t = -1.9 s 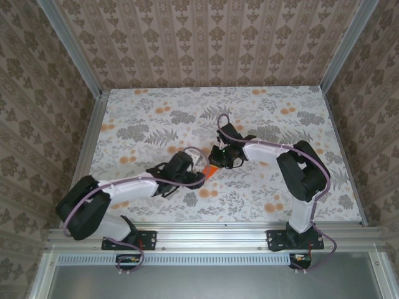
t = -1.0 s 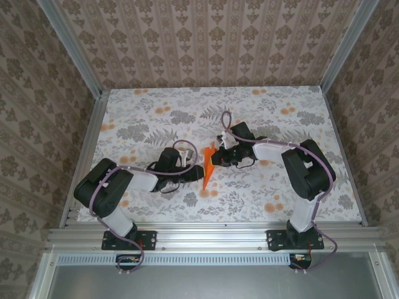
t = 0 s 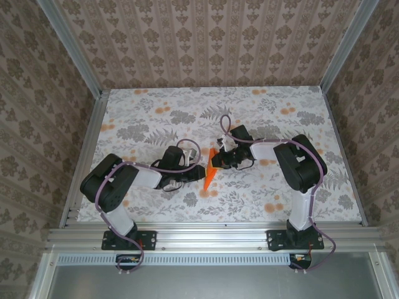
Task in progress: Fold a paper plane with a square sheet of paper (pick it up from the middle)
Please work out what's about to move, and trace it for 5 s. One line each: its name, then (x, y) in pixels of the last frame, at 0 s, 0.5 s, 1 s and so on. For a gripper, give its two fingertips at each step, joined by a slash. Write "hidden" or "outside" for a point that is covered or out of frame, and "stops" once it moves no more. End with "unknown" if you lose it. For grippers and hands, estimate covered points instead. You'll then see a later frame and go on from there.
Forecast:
robot's left gripper: (204, 174)/(206, 174) (206, 175)/(208, 175) (207, 175)/(209, 175) (205, 179)/(212, 180) (206, 179)/(212, 180) (204, 178)/(206, 178) (205, 176)/(207, 177) (208, 175)/(208, 176) (207, 174)/(207, 174) stops
robot's right gripper: (211, 166)/(212, 166) (209, 164)/(213, 165) (209, 164)/(213, 165) (209, 164)/(213, 165) (209, 164)/(213, 165) (209, 163)/(213, 165) (210, 158)/(218, 162) (209, 158)/(217, 163) (207, 155)/(216, 161) (206, 157)/(213, 164) (209, 162)/(211, 165)

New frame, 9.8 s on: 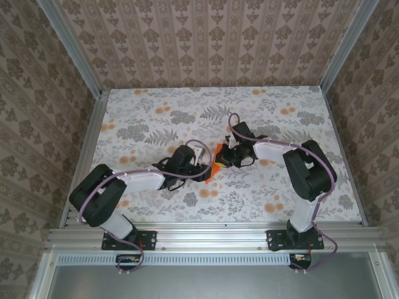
robot's left gripper: (200, 168)/(209, 171) (201, 169)/(207, 168) (202, 170)/(206, 169) (205, 173)/(207, 173) (205, 174)/(208, 174) (202, 176)/(209, 176) (203, 174)/(209, 174) (202, 173)/(205, 173) (202, 173)/(203, 173) (205, 173)/(205, 173) (207, 173)/(207, 173)
robot's right gripper: (215, 163)/(215, 163) (211, 167)/(211, 167) (209, 166)/(211, 167) (208, 164)/(211, 165) (209, 164)/(212, 165) (208, 163)/(212, 165) stops

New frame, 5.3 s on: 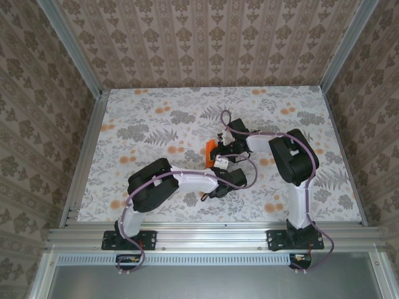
robot's left gripper: (207, 173)/(207, 173) (205, 166)/(215, 168) (200, 166)/(207, 164) (205, 167)/(208, 166) (205, 167)/(210, 165) (204, 170)/(207, 169) (207, 171)/(209, 170) (208, 171)/(209, 171) (204, 169)/(211, 169) (204, 169)/(212, 170) (205, 170)/(208, 171)

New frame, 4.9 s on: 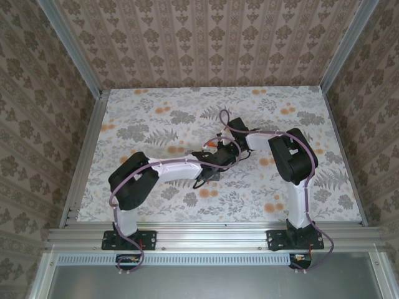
robot's left gripper: (205, 171)/(208, 171) (205, 170)/(206, 170) (204, 171)/(206, 171) (206, 173)/(208, 173) (208, 177)/(211, 177) (209, 177)/(210, 177) (209, 174)/(209, 175) (207, 172)/(210, 174) (204, 162)/(214, 164) (204, 168)/(214, 170) (207, 169)/(212, 170)
robot's right gripper: (210, 161)/(212, 162) (210, 161)/(212, 162) (210, 161)/(212, 162) (211, 161)/(212, 161) (211, 161)/(212, 161) (211, 160)/(212, 161) (215, 158)/(218, 160) stops

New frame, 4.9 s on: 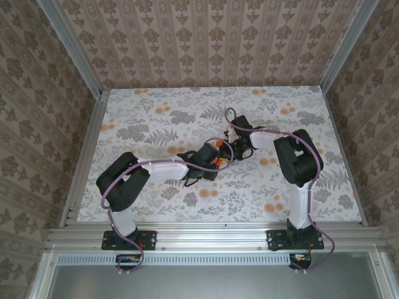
robot's left gripper: (208, 169)/(213, 171) (208, 170)/(209, 170) (208, 170)/(208, 170) (208, 169)/(208, 169) (208, 169)/(208, 169) (208, 169)/(208, 169) (204, 168)/(212, 173) (197, 164)/(205, 164) (207, 164)/(212, 163) stops
robot's right gripper: (217, 158)/(219, 159) (216, 157)/(219, 159) (219, 146)/(223, 149) (218, 147)/(219, 147) (217, 155)/(218, 156) (219, 158)/(220, 159) (219, 159)/(220, 159) (219, 159)/(220, 159) (217, 157)/(218, 158) (216, 148)/(221, 151) (218, 154)/(224, 157)

